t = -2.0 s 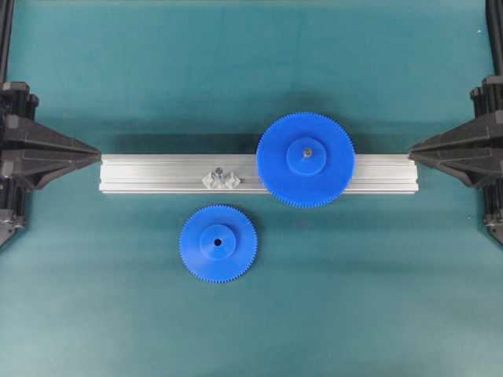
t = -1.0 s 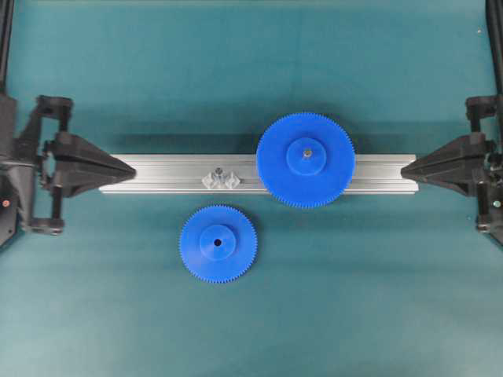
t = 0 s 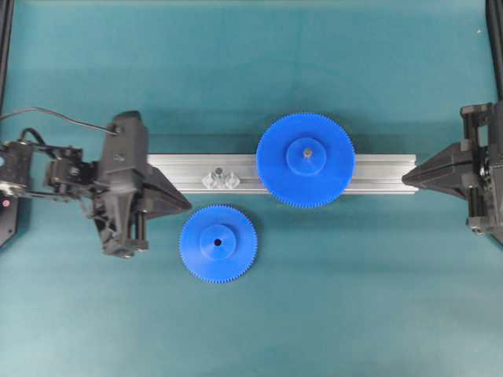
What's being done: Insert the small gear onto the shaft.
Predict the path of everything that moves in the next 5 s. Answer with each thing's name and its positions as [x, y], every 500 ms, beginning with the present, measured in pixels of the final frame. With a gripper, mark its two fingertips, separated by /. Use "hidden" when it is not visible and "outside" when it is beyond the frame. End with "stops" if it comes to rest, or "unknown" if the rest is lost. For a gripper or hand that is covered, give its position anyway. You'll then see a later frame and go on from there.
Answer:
robot's left gripper: [191, 208]/[191, 211] [205, 226]/[205, 229] [215, 231]/[215, 234] [219, 232]/[219, 235] [225, 234]/[225, 237] [228, 236]/[228, 239] [226, 238]/[225, 241] [222, 238]/[222, 241] [229, 238]/[228, 244] [229, 216]/[226, 267] [226, 216]/[222, 266]

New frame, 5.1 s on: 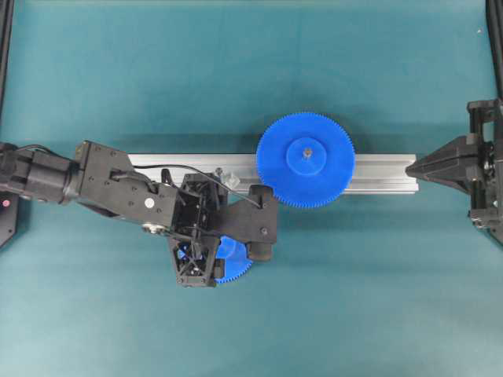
small blue gear: [218, 243] [218, 243] [218, 243] [218, 243] [218, 243] [219, 243] [219, 243] [214, 240] [210, 234] [212, 219] [215, 205]
robot's left gripper: [226, 216]/[223, 266] [227, 217]/[224, 267] [226, 218]/[223, 268] [225, 218]/[222, 267] [225, 224]/[224, 262] [225, 224]/[225, 262] [230, 223]/[227, 262] [229, 218]/[225, 259] [216, 210]/[212, 252] [219, 187]/[216, 231] [223, 172]/[220, 216]

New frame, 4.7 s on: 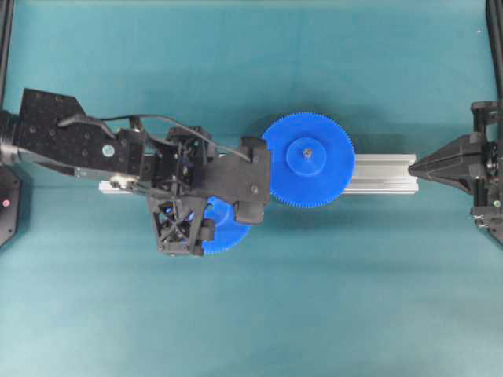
small blue gear: [212, 212] [216, 201] [218, 190] [214, 181] [212, 173] [213, 168] [217, 167] [222, 168] [220, 164] [216, 163] [218, 169]
robot's left gripper: [220, 184]/[216, 227] [223, 171]/[219, 215] [223, 159]/[221, 203] [218, 153]/[218, 196] [216, 150]/[214, 192] [216, 146]/[216, 187] [221, 145]/[222, 185] [228, 146]/[228, 186] [216, 139]/[217, 178] [218, 138]/[220, 178] [221, 154]/[223, 194]

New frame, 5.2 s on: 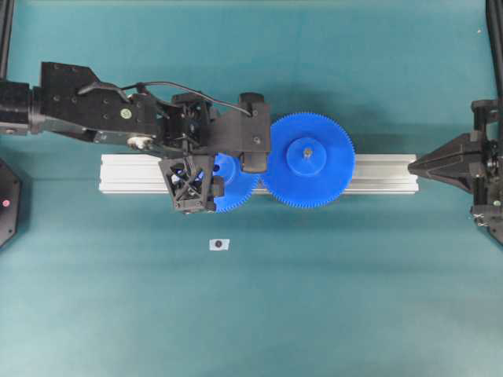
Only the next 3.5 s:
robot's left gripper: [222, 152]/[223, 192] [224, 150]/[225, 190] [224, 151]/[224, 190] [224, 150]/[224, 190] [227, 144]/[228, 190] [228, 145]/[228, 191] [228, 145]/[228, 191] [229, 140]/[229, 187]

